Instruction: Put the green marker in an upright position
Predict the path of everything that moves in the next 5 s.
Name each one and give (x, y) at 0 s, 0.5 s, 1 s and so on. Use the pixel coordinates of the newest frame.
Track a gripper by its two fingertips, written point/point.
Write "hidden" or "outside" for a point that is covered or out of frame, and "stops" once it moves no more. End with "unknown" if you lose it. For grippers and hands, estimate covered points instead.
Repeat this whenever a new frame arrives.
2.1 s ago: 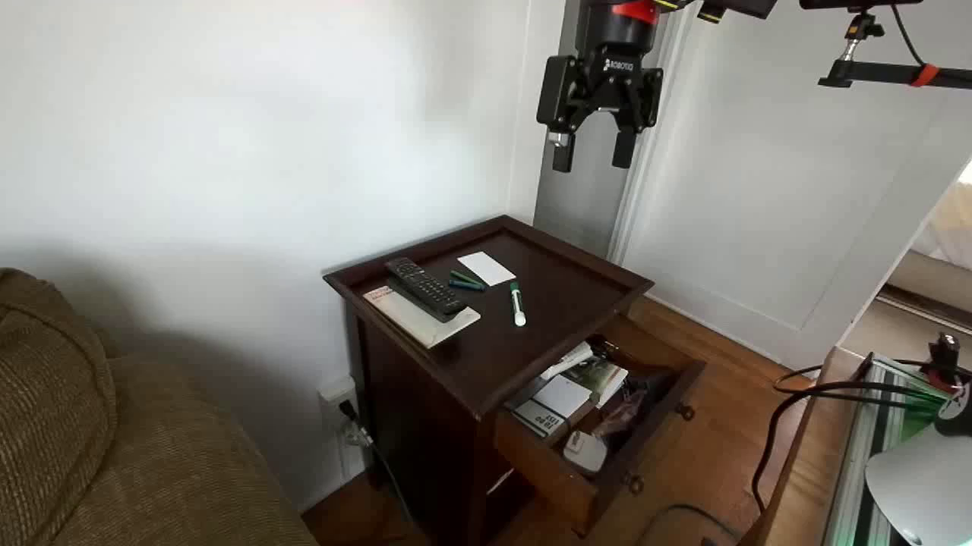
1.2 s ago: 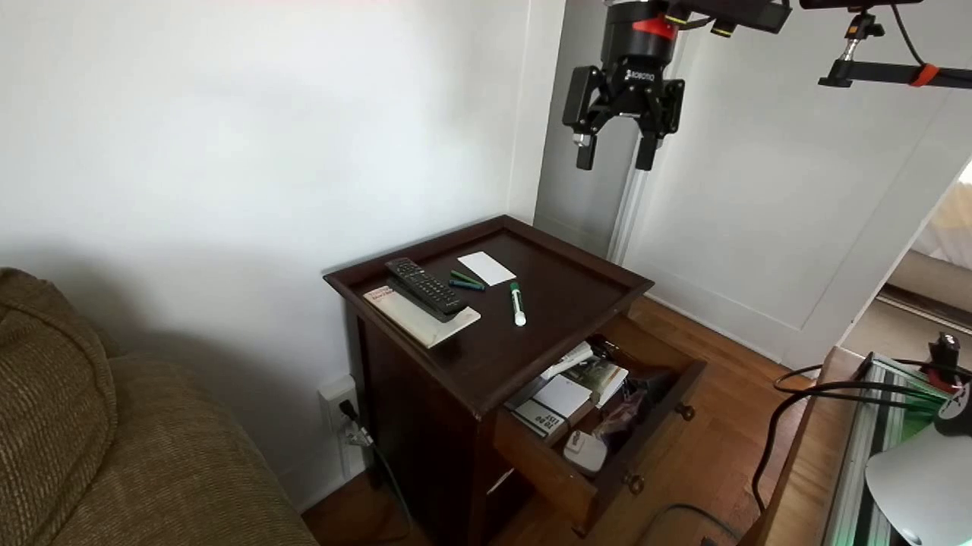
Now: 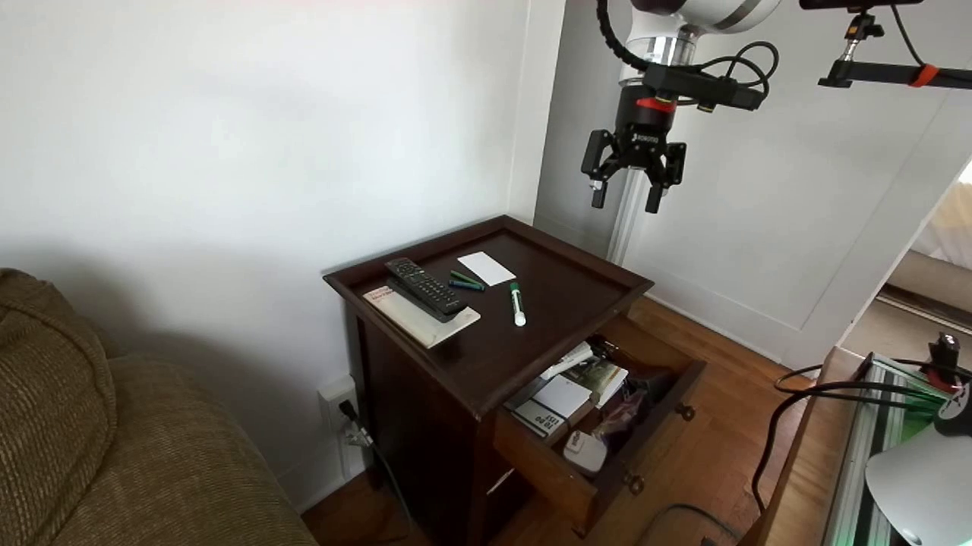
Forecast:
green and white marker: (518, 303) (518, 303) (518, 303) (518, 303) (518, 303) (518, 303) (518, 303) (520, 303) (522, 297) (509, 280) (495, 263)
gripper: (649, 213)/(600, 209) (605, 242)/(562, 239) (569, 261)/(528, 259) (559, 267)/(520, 263) (562, 270)/(522, 267) (554, 282)/(513, 278) (544, 289)/(508, 286) (531, 292)/(518, 291) (527, 286)/(519, 286) (496, 264)/(487, 264) (493, 241)/(484, 241)

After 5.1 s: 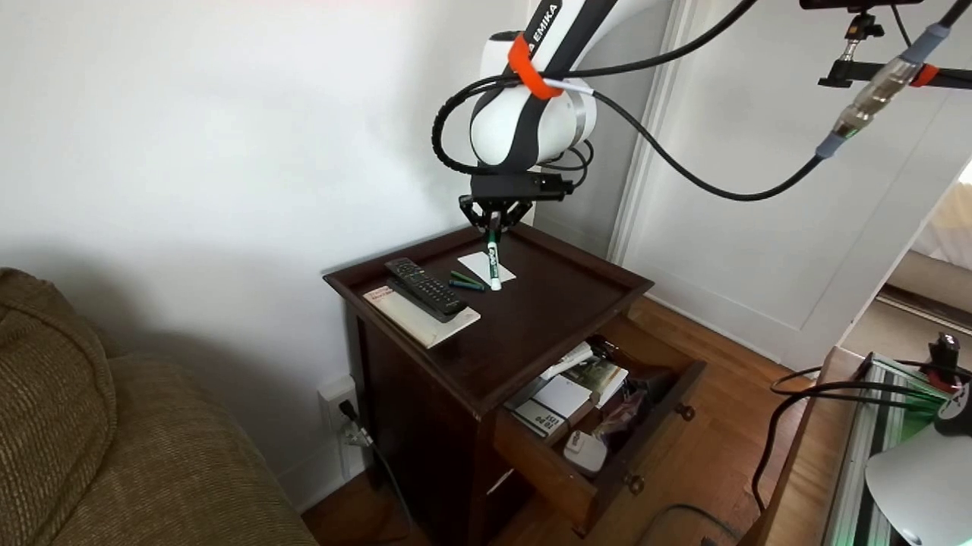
green and white marker: (494, 261) (503, 256) (512, 252) (521, 247) (520, 252) (519, 255) hidden hidden hidden hidden hidden
gripper: (496, 239)/(487, 239) (518, 232)/(508, 233) (520, 233)/(510, 233) (525, 224)/(516, 225) (523, 235)/(513, 236) (527, 236)/(518, 235) stops

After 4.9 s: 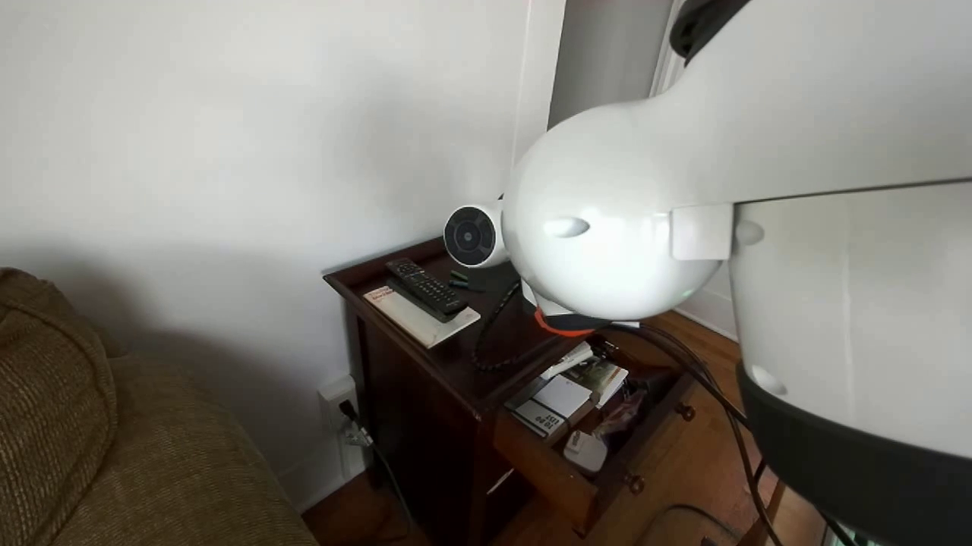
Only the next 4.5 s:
gripper: (531, 231)/(522, 231) (534, 233)/(525, 232) (533, 233)/(524, 232) (539, 235)/(515, 233) (546, 236)/(505, 232) (546, 222)/(505, 218) (544, 196)/(502, 196) (549, 174)/(506, 176) (559, 182)/(515, 183) (563, 188)/(517, 187)

